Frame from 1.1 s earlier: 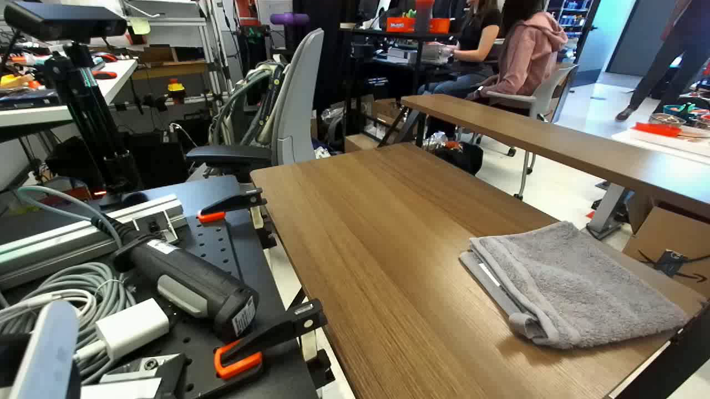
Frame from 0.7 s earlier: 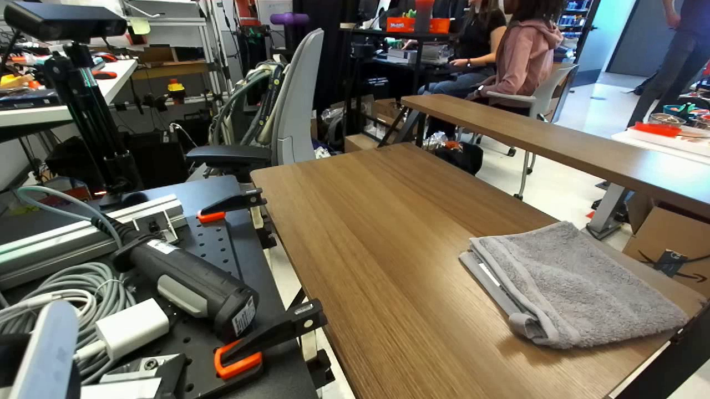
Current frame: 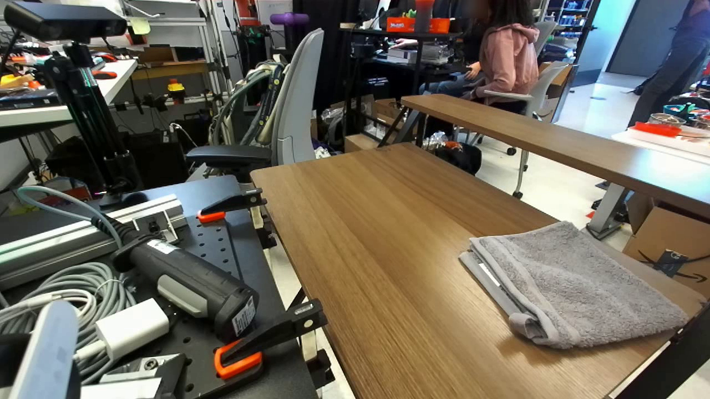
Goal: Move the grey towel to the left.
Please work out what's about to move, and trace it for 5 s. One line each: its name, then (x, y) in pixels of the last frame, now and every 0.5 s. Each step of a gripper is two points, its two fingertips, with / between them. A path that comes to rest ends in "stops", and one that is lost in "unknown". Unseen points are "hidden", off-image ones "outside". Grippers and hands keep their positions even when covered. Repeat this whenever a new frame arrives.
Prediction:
grey towel: (569, 285) (569, 285) (569, 285) (569, 285) (569, 285) (569, 285) (569, 285) (523, 264) (478, 243) (413, 216) (382, 201)
gripper: outside outside outside (480, 119)/(431, 103) (583, 212)/(524, 179) (630, 290)/(569, 242) (598, 318)/(550, 267) (554, 316)/(516, 269) (489, 283)/(461, 247) (409, 244)/(389, 218) (378, 221)/(358, 199)

